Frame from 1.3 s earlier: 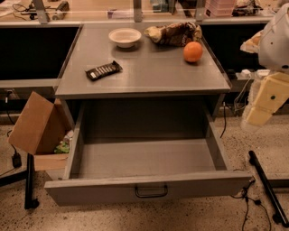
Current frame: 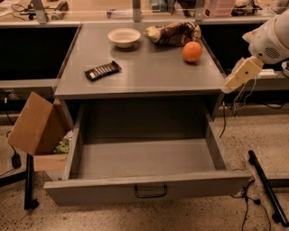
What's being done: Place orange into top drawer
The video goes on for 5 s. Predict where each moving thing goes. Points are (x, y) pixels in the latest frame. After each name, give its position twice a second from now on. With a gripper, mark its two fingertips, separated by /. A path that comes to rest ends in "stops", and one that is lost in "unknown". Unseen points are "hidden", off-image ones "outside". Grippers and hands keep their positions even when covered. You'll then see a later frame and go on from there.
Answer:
orange: (193, 52) (193, 52) (193, 52) (193, 52) (193, 52) (193, 52) (191, 51) (188, 49) (187, 42) (185, 43) (183, 48)
robot gripper: (225, 91)/(243, 37) (214, 84)/(233, 38) (203, 78)/(224, 38) (195, 72)/(216, 39) (190, 67)/(214, 39) (184, 67)/(206, 41) (181, 64)/(198, 43) (180, 60)/(189, 45) (181, 53)/(186, 38) (179, 55)/(184, 39) (178, 60)/(182, 43)

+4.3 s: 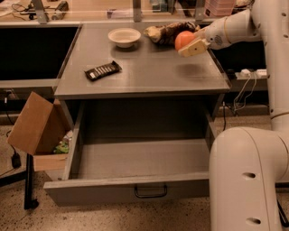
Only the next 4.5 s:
orange: (186, 42) (184, 46) (187, 45) (190, 46) (189, 58) (187, 70) (184, 98) (179, 125) (176, 137) (175, 139)
robot gripper: (180, 53)/(185, 38) (179, 58)/(183, 42) (183, 59)/(186, 38) (188, 61)/(189, 37) (187, 74)/(187, 49) (186, 86)/(185, 61) (182, 113)/(181, 89) (178, 139)/(177, 118) (176, 149)/(174, 130) (175, 151)/(173, 133)

